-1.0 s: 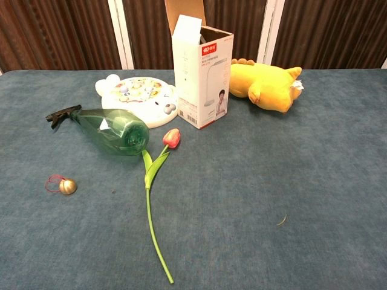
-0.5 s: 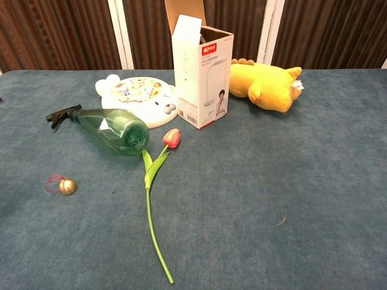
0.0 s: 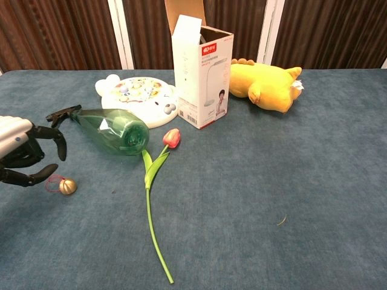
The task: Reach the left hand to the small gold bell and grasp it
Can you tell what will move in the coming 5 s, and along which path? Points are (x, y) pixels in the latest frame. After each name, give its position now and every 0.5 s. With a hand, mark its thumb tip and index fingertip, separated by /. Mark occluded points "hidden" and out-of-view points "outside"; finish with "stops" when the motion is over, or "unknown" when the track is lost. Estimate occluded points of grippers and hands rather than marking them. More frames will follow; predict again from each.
small gold bell with red cord: (67, 186) (67, 186) (67, 186) (67, 186) (67, 186) (67, 187) (68, 185) (57, 164) (54, 163) (60, 170) (67, 181)
left robot hand: (56, 166)/(63, 159) (60, 179)/(71, 169) (59, 181)/(67, 173) (60, 181)/(68, 175) (62, 182)/(66, 178) (63, 182)/(65, 179) (63, 180)/(65, 178) (52, 160)/(54, 157) (49, 157)/(51, 154) (55, 165)/(57, 162) (61, 176)/(63, 173)

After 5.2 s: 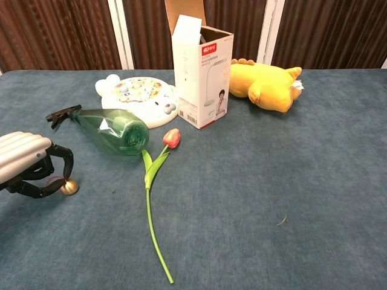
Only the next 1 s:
left robot hand: (64, 181)/(66, 178) (52, 181)/(72, 154) outside

